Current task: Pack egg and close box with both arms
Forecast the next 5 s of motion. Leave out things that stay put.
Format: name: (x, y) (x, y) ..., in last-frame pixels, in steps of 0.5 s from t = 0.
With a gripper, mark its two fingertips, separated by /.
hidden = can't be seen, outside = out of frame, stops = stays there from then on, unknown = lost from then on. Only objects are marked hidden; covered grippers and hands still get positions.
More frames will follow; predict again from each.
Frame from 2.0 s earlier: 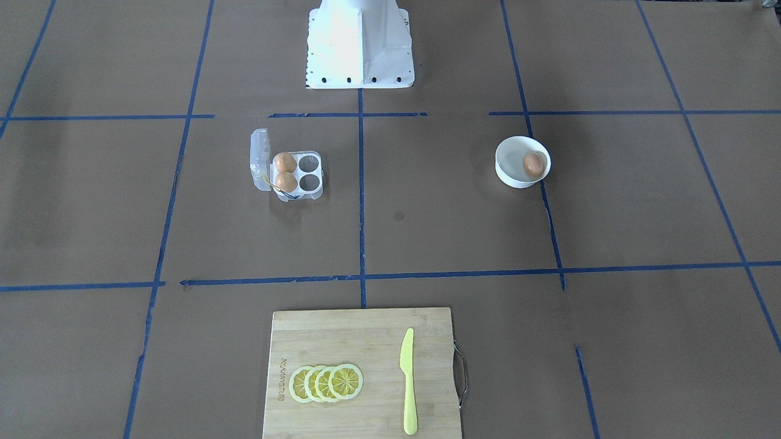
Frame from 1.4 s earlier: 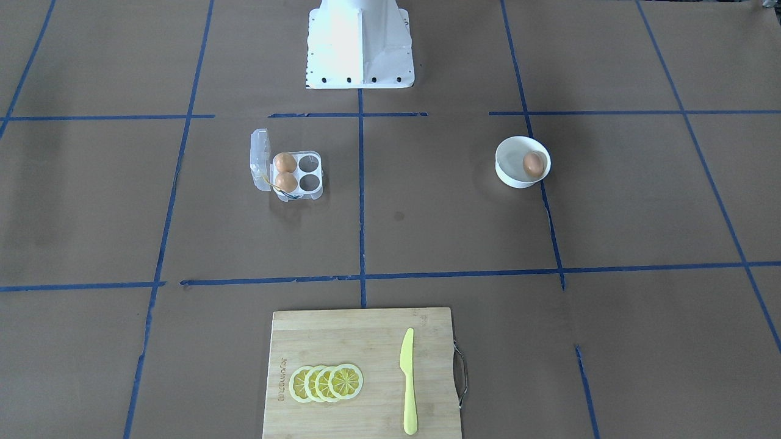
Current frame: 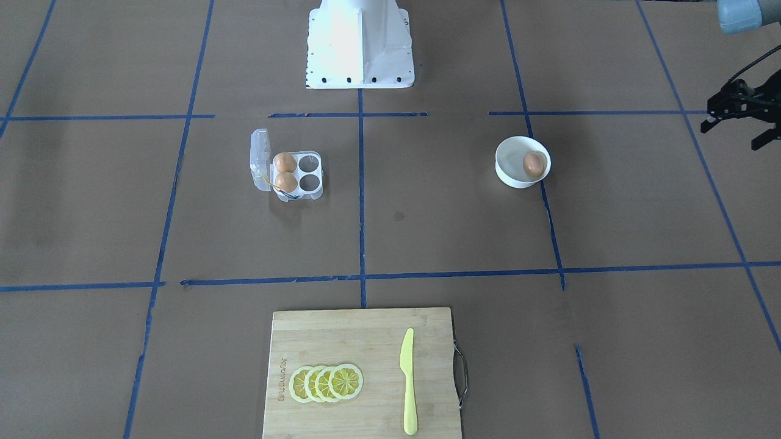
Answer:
robot's left gripper: (725, 145)/(678, 127) (628, 153)/(585, 132) (573, 161)/(531, 144) (565, 157)/(523, 146) (556, 155)/(513, 147) (560, 165)/(517, 158) (551, 162)/(512, 156) (547, 164)/(514, 159) stops

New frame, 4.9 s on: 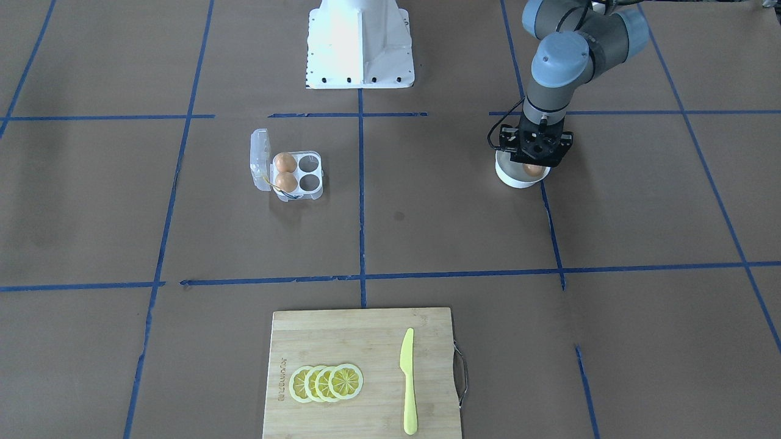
brown egg: (533, 163) (529, 161) (525, 159) (521, 156) (502, 149) (451, 151) (398, 153) (345, 155) (328, 157) (314, 160) (307, 161)
robot's left gripper: (545, 166)/(515, 162) (543, 169)/(514, 165) (539, 170)/(518, 167) (534, 163)/(513, 160) (513, 157)/(492, 152) (472, 157)/(451, 151) (412, 165)/(390, 158) (356, 164)/(335, 155) (326, 166)/(305, 157) (316, 166)/(295, 156) (314, 166)/(292, 155)

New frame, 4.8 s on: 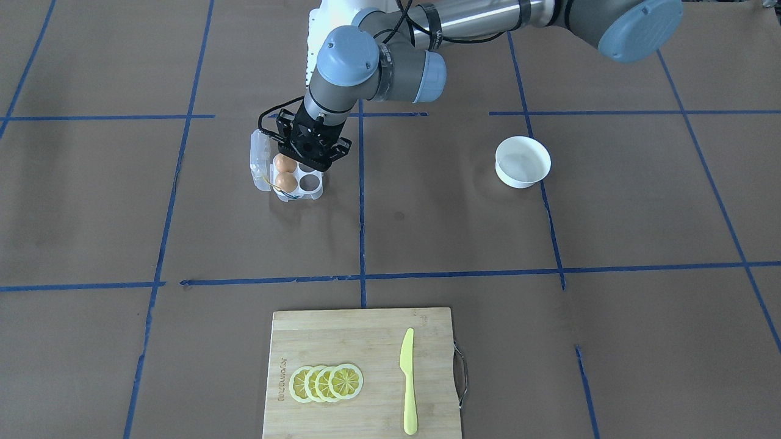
robot's left gripper: (314, 166)/(293, 156) (323, 168)/(284, 149) (331, 170)/(291, 152) (387, 177)/(348, 158) (478, 204)/(437, 184) (544, 209)/(501, 188) (566, 208)/(523, 188) (650, 208)/(603, 188) (742, 191)/(690, 173) outside outside
robot's right gripper: outside outside outside (3, 173)/outside (117, 186)/(75, 193) (241, 173)/(202, 178) (331, 144)/(292, 149) (331, 144)/(290, 147) (281, 168)/(239, 169) (185, 184)/(139, 188) (37, 179)/outside

